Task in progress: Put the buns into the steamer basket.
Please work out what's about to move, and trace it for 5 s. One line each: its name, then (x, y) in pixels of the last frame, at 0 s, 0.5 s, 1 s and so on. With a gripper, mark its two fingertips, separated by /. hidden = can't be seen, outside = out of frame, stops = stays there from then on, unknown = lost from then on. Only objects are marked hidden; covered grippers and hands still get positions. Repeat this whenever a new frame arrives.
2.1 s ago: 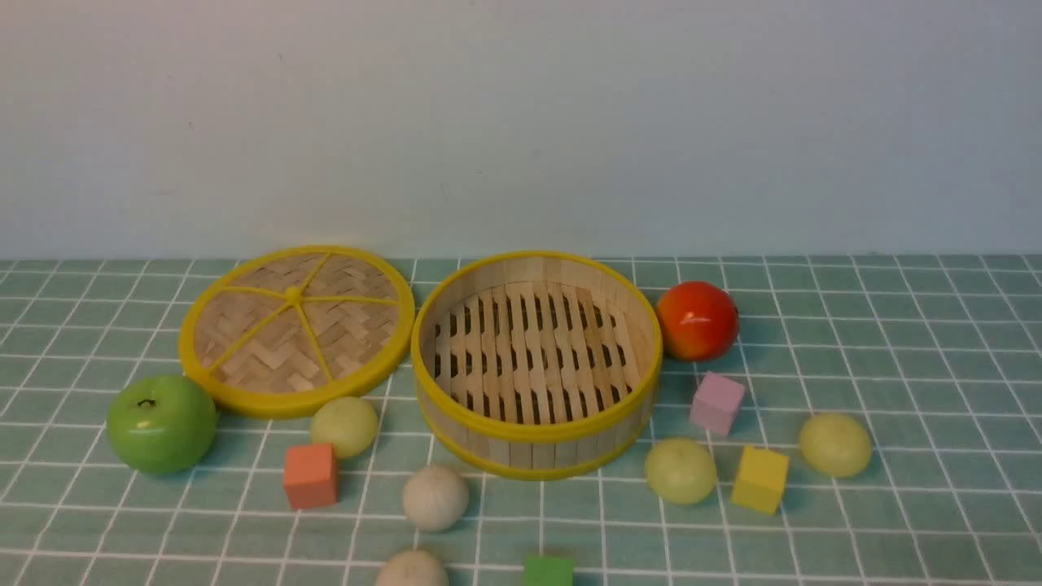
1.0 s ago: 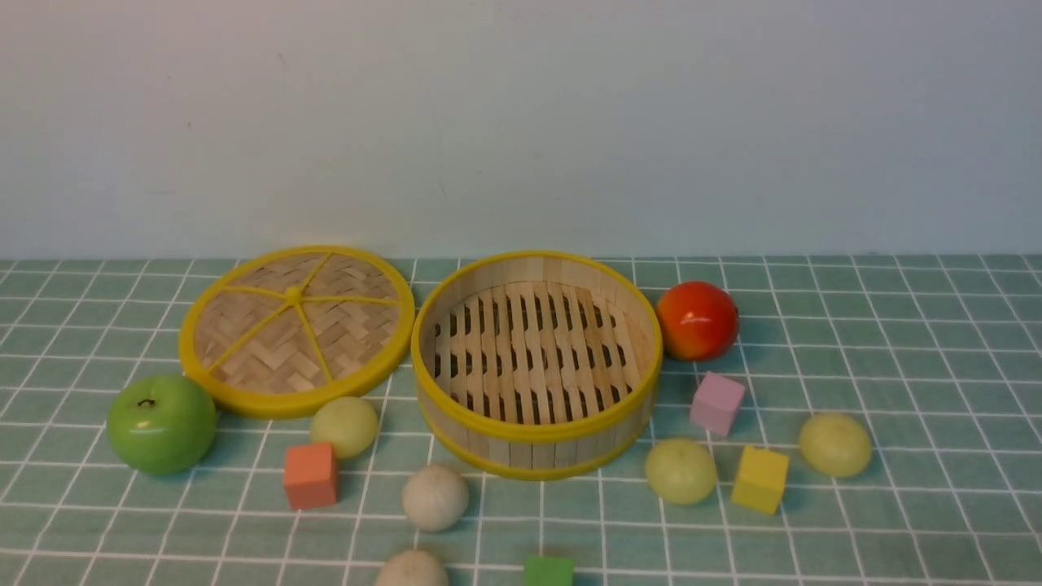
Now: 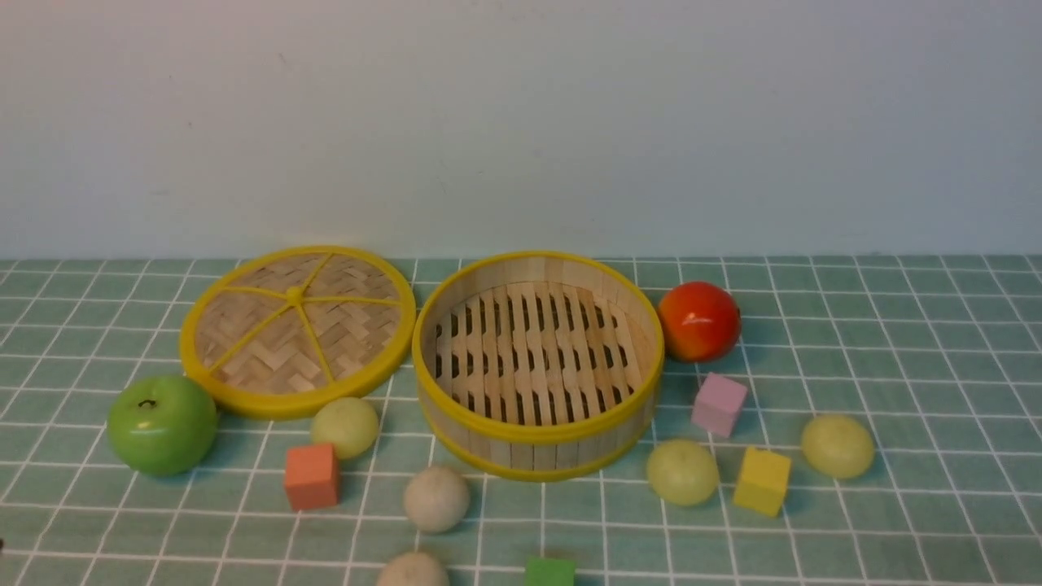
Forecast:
yellow-green bun: (345, 426) (345, 426) (345, 426) (345, 426) (345, 426) (346, 427) (345, 411) (337, 365) (471, 329) (472, 370) (472, 373)
robot's left gripper: outside outside outside/(10, 235) (276, 405)/(310, 397) (318, 396)/(349, 391) (323, 406)/(353, 400) (331, 422)/(352, 418) (337, 343)/(337, 343) (477, 314)/(479, 314) (434, 334)/(481, 328) (352, 436)/(416, 434)

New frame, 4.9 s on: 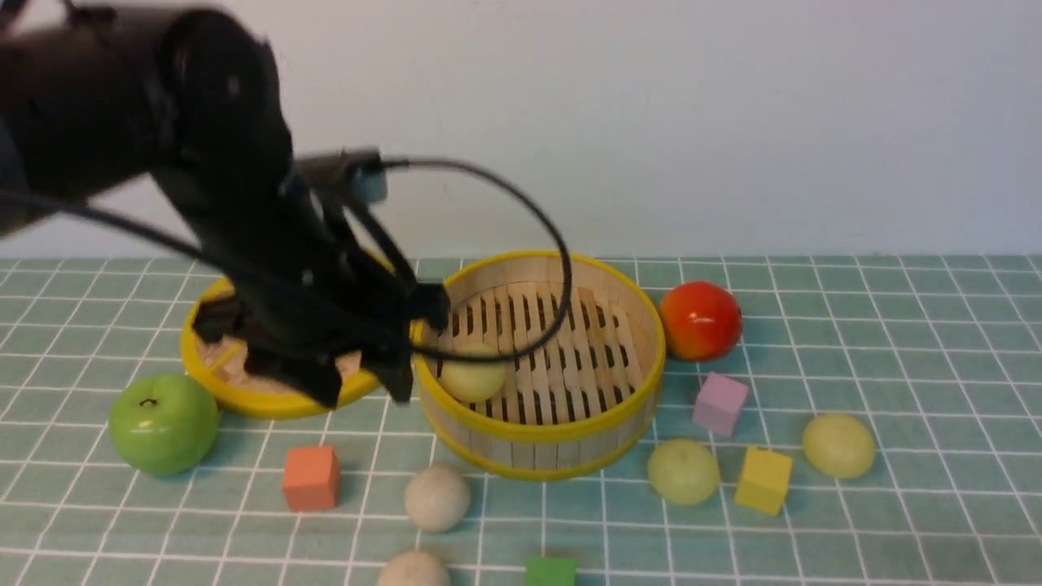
white bun: (436, 498) (436, 498) (437, 498) (438, 498) (459, 436) (495, 332) (523, 361) (552, 391) stops
robot's left gripper: (337, 387)/(403, 383) (396, 478)/(455, 486) (420, 475)/(473, 480) (430, 466)/(464, 469) (436, 482)/(451, 484) (496, 309)/(497, 309) (555, 376)/(558, 376) (509, 304)/(567, 312) (367, 446)/(425, 457) (394, 567)/(429, 575) (400, 557)/(434, 564)

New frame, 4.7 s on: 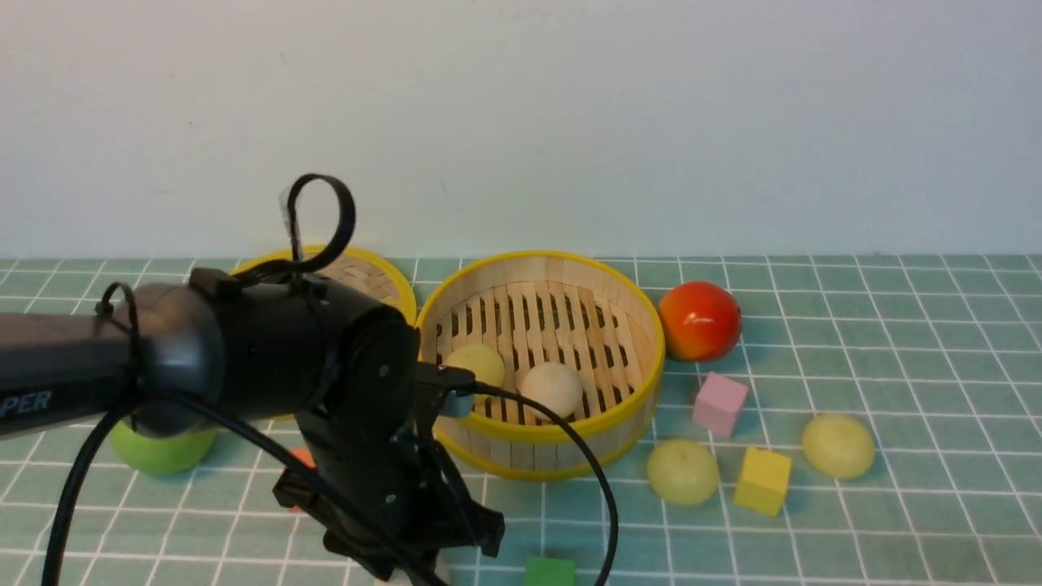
white bun: (412, 583) (412, 581) (452, 514) (573, 340) (605, 363) stops
robot's left gripper: (395, 568)/(429, 576) (394, 576)/(427, 583) (429, 496)/(430, 496) (593, 336)/(594, 336) (604, 350)/(618, 351) (524, 283)/(572, 292) (320, 409)/(335, 412) (172, 579)/(172, 579) (91, 574)/(91, 574) (10, 531)/(10, 531) outside

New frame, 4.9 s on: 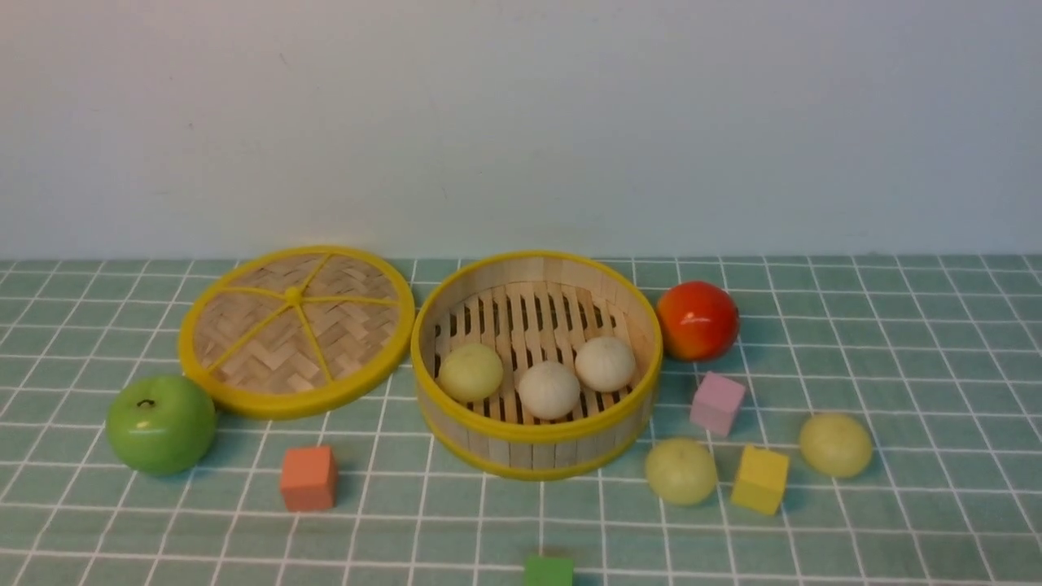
yellow-green bun: (837, 444) (837, 444) (837, 444) (837, 444) (837, 444) (837, 444) (837, 444) (837, 444) (815, 404) (778, 336) (655, 301)
robot's right gripper: outside outside outside outside outside (1023, 374)/outside (808, 420)/(840, 419) (830, 424)/(862, 425) (823, 428)/(854, 429) (821, 397)/(823, 397) (628, 223)/(630, 223)

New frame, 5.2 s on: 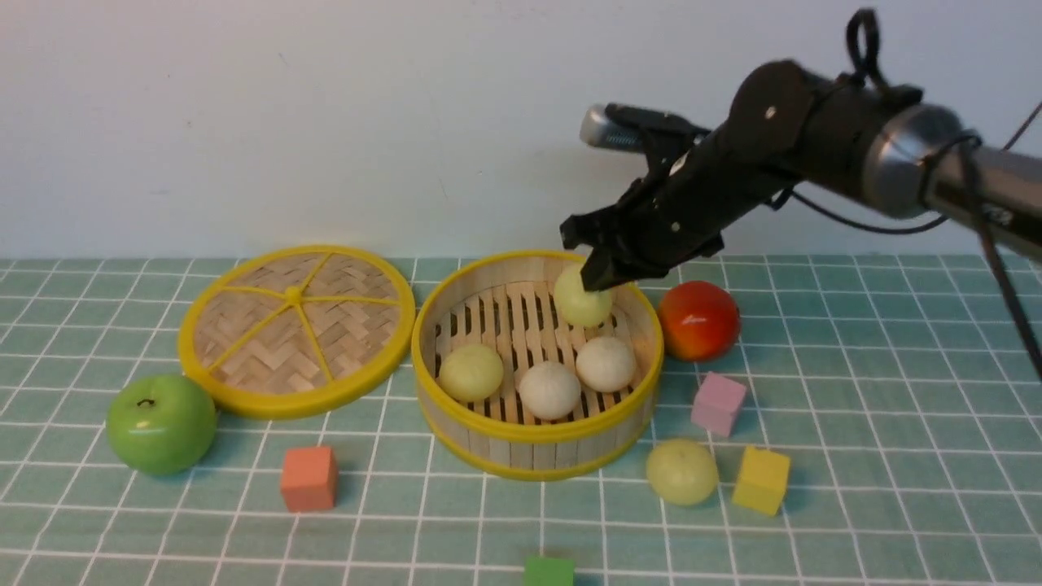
yellow-green bun: (682, 470) (682, 470) (682, 470) (681, 472) (659, 453) (604, 401) (549, 350) (513, 322) stops
robot's right gripper: (590, 279)/(592, 279) (587, 277)/(607, 277) (652, 407)/(690, 399) (656, 464)/(683, 458) (668, 438)/(670, 437) (540, 249)/(541, 249) (522, 301)/(534, 301) (604, 215)/(648, 211) (883, 236)/(883, 236) (1026, 420)/(1027, 420) outside

